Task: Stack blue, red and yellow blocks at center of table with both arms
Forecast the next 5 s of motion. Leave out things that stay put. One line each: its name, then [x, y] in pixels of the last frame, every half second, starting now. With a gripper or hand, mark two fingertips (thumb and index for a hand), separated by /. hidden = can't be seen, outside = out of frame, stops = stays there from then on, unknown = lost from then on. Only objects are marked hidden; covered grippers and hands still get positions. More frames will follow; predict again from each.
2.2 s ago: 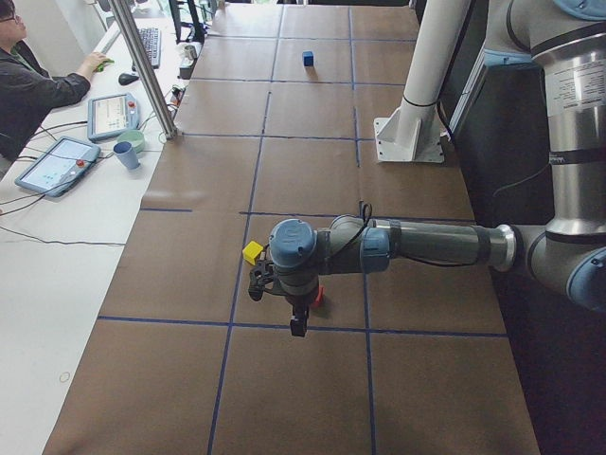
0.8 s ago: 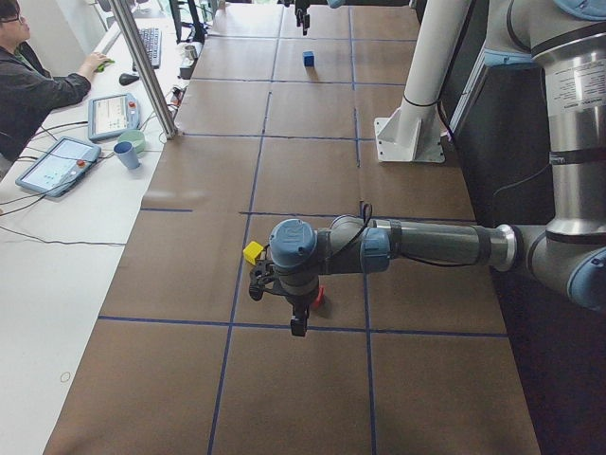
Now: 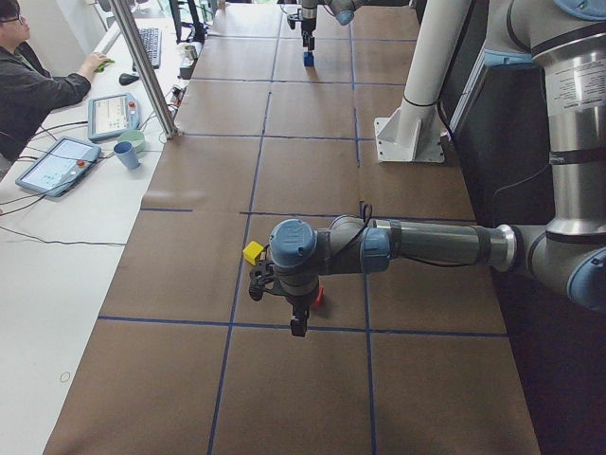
blue block: [308, 59] [306, 59] [303, 59] [301, 67] [299, 94] [296, 122] [297, 127] [298, 133] stops
person's hand: [102, 64]/[113, 61] [77, 47]/[84, 41] [51, 30]/[55, 21] [34, 20]/[34, 10] [32, 27]/[30, 17] [30, 33]/[27, 24] stops
robot's left gripper: [302, 329]/[308, 295] [302, 329]/[308, 295] [302, 329]/[308, 295] [302, 329]/[308, 294] [302, 329]/[308, 294] [302, 328]/[308, 294] [302, 328]/[308, 294] [302, 328]/[308, 294] [302, 328]/[308, 294] [297, 316]/[305, 284] [273, 298]/[285, 267]
robot's right gripper: [310, 59]/[305, 51] [312, 64]/[308, 55] [311, 65]/[309, 60] [302, 72]/[301, 67] [298, 101]/[298, 95] [299, 130]/[300, 122] [303, 138]/[304, 130] [301, 142]/[302, 134] [299, 140]/[301, 127] [282, 118]/[284, 106] [269, 77]/[268, 65]

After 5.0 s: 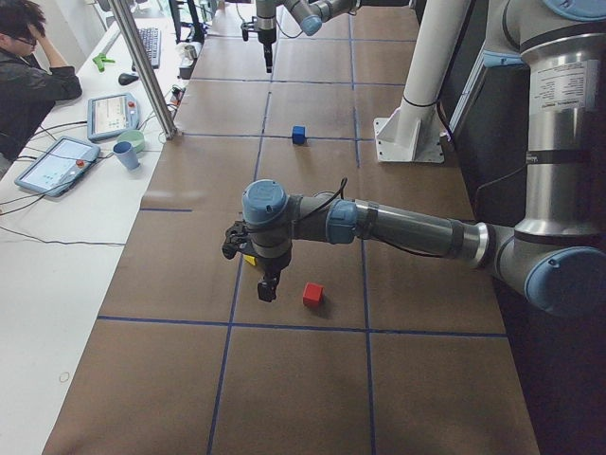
red block: [312, 295] [312, 295] [312, 295] [312, 295] [312, 295] [312, 295] [311, 295] [311, 295] [306, 252] [302, 207] [298, 163]
person's hand: [28, 31]/[25, 21] [27, 27]/[26, 17] [26, 23]/[28, 13] [25, 19]/[29, 9] [32, 23]/[31, 12] [37, 25]/[31, 15] [36, 24]/[29, 15] stops
robot's left gripper: [273, 298]/[285, 267] [271, 293]/[284, 263] [280, 298]/[294, 270] [291, 300]/[303, 272] [298, 305]/[306, 278] [301, 304]/[309, 278] [305, 308]/[313, 283] [305, 304]/[310, 289] [295, 275]/[301, 260] [285, 227]/[289, 214] [294, 170]/[296, 158]
robot's right gripper: [269, 75]/[268, 63] [281, 32]/[275, 23] [311, 3]/outside [325, 3]/outside stops

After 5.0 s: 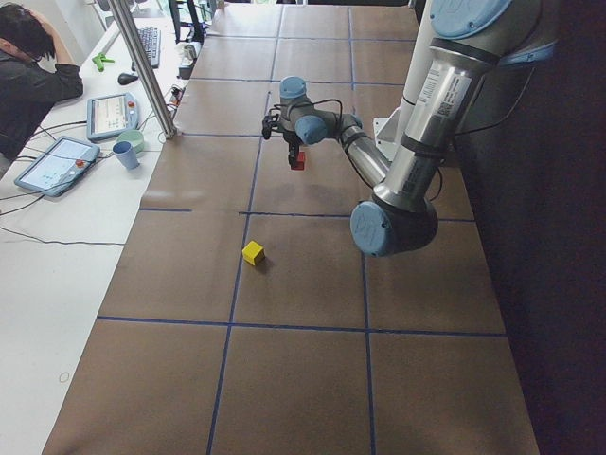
red block: [297, 160] [305, 122] [303, 122] [301, 123] stops
person's hand: [34, 23]/[26, 13] [34, 23]/[26, 13] [33, 21]/[26, 11] [31, 21]/[27, 10] [31, 21]/[29, 10] [33, 22]/[31, 10] [37, 22]/[32, 10] [41, 23]/[33, 10] [59, 57]/[57, 52] [62, 65]/[62, 60] [64, 70]/[64, 66]
robot's left gripper: [295, 167]/[297, 156] [302, 129]/[303, 120] [300, 125]/[301, 117] [299, 128]/[300, 120] [297, 129]/[298, 120] [297, 129]/[297, 121] [297, 130]/[298, 122] [297, 130]/[298, 121] [297, 130]/[298, 122] [297, 132]/[298, 120] [296, 126]/[298, 112]

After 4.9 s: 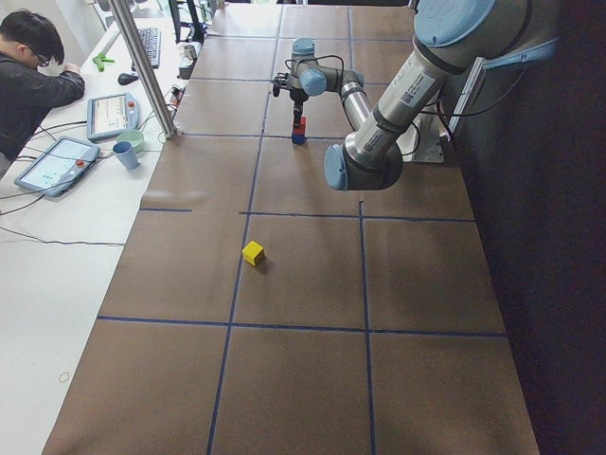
yellow block: [253, 252] [253, 252] [253, 252] [253, 252] [253, 252] [253, 252] [253, 252] [253, 252] [254, 251] [256, 249] [257, 227]
robot's left gripper: [297, 129]/[298, 114] [293, 132]/[295, 116] [274, 172]/[283, 155] [246, 219]/[262, 200] [231, 250]/[248, 231] [235, 258]/[251, 238] [246, 258]/[260, 237] [252, 259]/[265, 239] [253, 261]/[267, 241] [256, 258]/[264, 247] [254, 251]/[263, 240]

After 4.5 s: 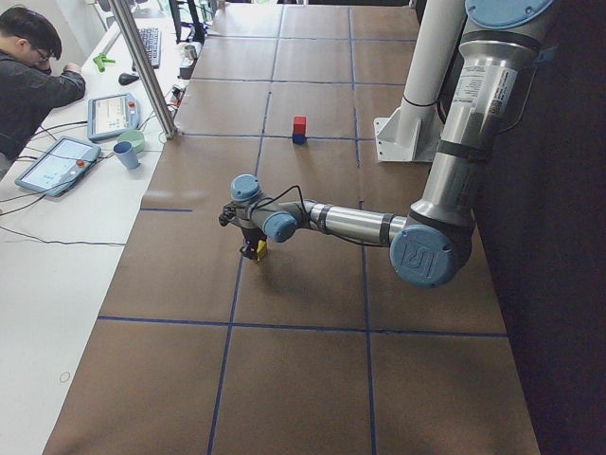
yellow block: [256, 249] [257, 226] [259, 202] [275, 163] [288, 137] [301, 118] stops
robot's left gripper: [256, 258]/[264, 247] [254, 250]/[263, 239] [258, 213]/[264, 202] [276, 172]/[279, 163] [294, 140]/[294, 130] [305, 127]/[305, 117] stops

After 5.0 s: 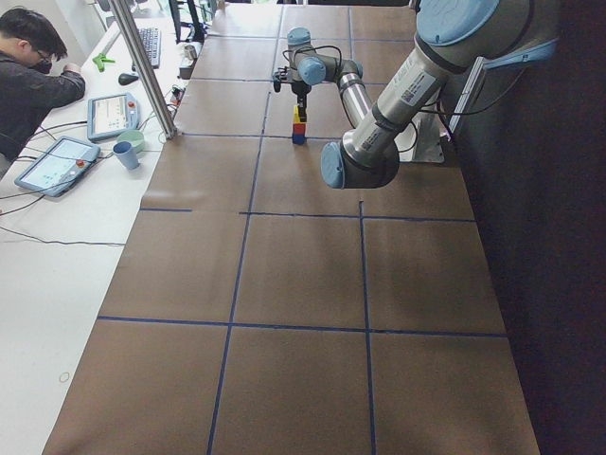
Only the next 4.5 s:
robot's left gripper: [303, 122]/[304, 114] [302, 122]/[302, 113] [300, 122]/[300, 113] [300, 123]/[300, 110] [298, 121]/[299, 106] [293, 121]/[295, 106] [281, 147]/[289, 130] [257, 198]/[270, 177] [238, 284]/[252, 254] [274, 356]/[283, 319]

